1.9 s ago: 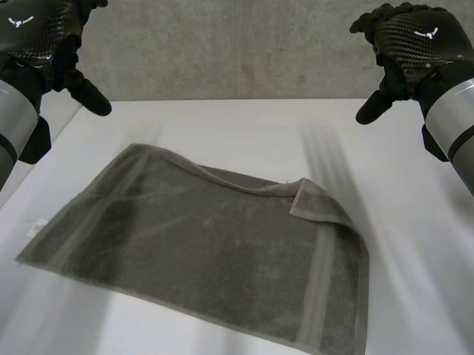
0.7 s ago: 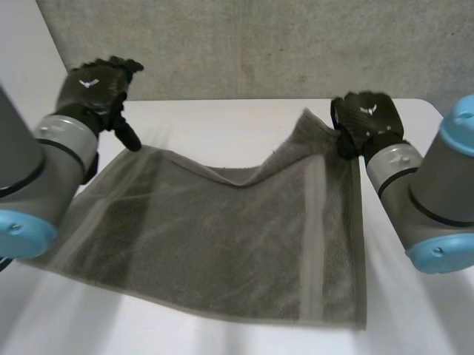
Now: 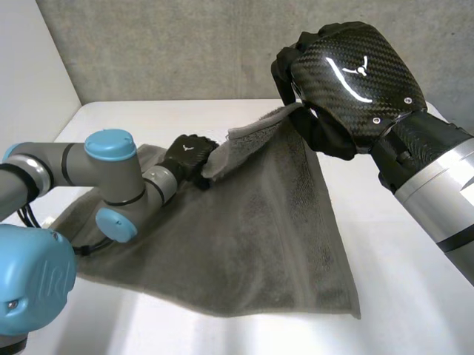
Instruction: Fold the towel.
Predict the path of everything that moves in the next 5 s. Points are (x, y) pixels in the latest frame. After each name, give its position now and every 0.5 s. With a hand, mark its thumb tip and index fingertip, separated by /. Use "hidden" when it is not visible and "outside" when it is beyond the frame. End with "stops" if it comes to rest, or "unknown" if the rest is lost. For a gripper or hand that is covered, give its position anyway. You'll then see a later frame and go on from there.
grey towel: (218, 224) (216, 141) (248, 159) (256, 181) (258, 190) (257, 190) (263, 182) (273, 168) (273, 182) (271, 202) (270, 166)
left robot hand: (205, 186)/(217, 146) (171, 69)/(178, 31) (188, 172)/(204, 137) (165, 192)/(197, 139) (147, 206)/(179, 146) (135, 212)/(162, 151) (141, 214)/(165, 163) (160, 216)/(178, 180) (143, 204)/(158, 177) (116, 188)/(130, 169) (105, 104)/(120, 67)
right robot hand: (298, 117)/(289, 102) (321, 78)/(311, 48) (325, 158)/(315, 132) (357, 205)/(339, 159) (368, 255)/(344, 200) (339, 265)/(321, 221) (325, 215)/(315, 184) (331, 143)/(327, 123) (345, 151)/(338, 133) (361, 180)/(350, 162) (360, 99)/(348, 66)

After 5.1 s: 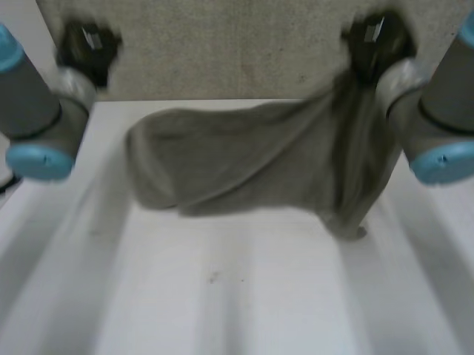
grey towel: (270, 155) (304, 156) (307, 141) (317, 169) (321, 175) (322, 173) (314, 156) (271, 157) (224, 198) (220, 229) (224, 227)
left robot hand: (103, 84)/(118, 41) (108, 119)/(116, 71) (221, 150)/(242, 100) (250, 207)/(265, 179) (239, 158)/(252, 150) (215, 158)/(231, 129) (241, 189)/(261, 149) (196, 164)/(205, 134) (158, 207)/(170, 163) (161, 195)/(181, 132) (148, 235)/(170, 200)
right robot hand: (359, 77)/(347, 40) (354, 90)/(338, 49) (341, 59)/(315, 26) (338, 35)/(320, 16) (366, 35)/(352, 19) (360, 31)/(347, 15) (361, 29)/(346, 11) (342, 88)/(323, 62) (322, 184)/(297, 147) (333, 213)/(310, 175) (335, 218)/(310, 179)

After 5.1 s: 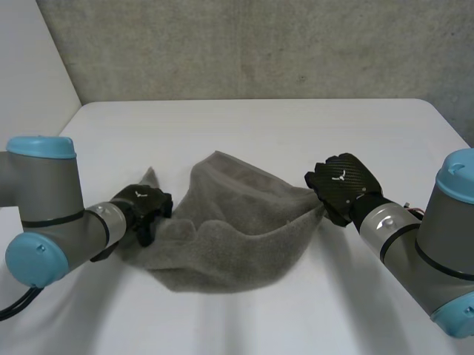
grey towel: (224, 227) (219, 216) (213, 206) (209, 206) (209, 206) (209, 206) (206, 207) (204, 207) (210, 204) (238, 190) (250, 192)
left robot hand: (146, 243)/(168, 214) (145, 234)/(161, 206) (144, 224)/(155, 199) (144, 240)/(162, 191) (161, 217)/(181, 177) (147, 238)/(170, 203) (128, 241)/(149, 198) (127, 274)/(151, 229) (127, 258)/(149, 217) (111, 194)/(126, 152) (65, 145)/(84, 115)
right robot hand: (335, 219)/(310, 180) (332, 217)/(309, 180) (330, 216)/(308, 180) (337, 218)/(313, 180) (341, 226)/(317, 188) (343, 227)/(318, 188) (343, 228)/(318, 189) (343, 230)/(318, 191) (348, 224)/(323, 186) (374, 184)/(349, 145) (425, 145)/(391, 108)

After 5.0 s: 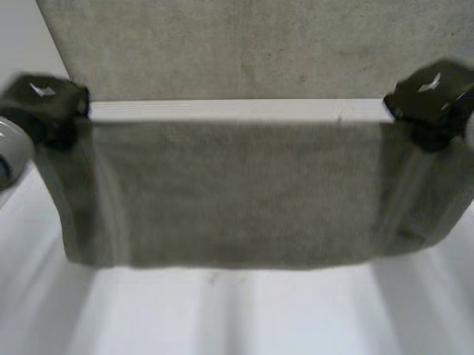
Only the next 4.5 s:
grey towel: (250, 192) (246, 182) (242, 171) (241, 167) (242, 168) (244, 172) (253, 207) (246, 193) stops
left robot hand: (65, 145)/(84, 115) (92, 166)/(108, 134) (119, 187)/(132, 153) (125, 195)/(137, 160) (116, 195)/(128, 160) (116, 214)/(129, 182) (93, 267)/(119, 229) (120, 196)/(136, 165) (141, 165)/(157, 119) (137, 184)/(150, 121)
right robot hand: (425, 145)/(391, 108) (391, 173)/(361, 138) (357, 202)/(332, 169) (349, 214)/(334, 186) (360, 214)/(358, 194) (374, 200)/(366, 182) (433, 244)/(399, 213) (377, 174)/(359, 144) (360, 144)/(347, 108) (380, 187)/(365, 147)

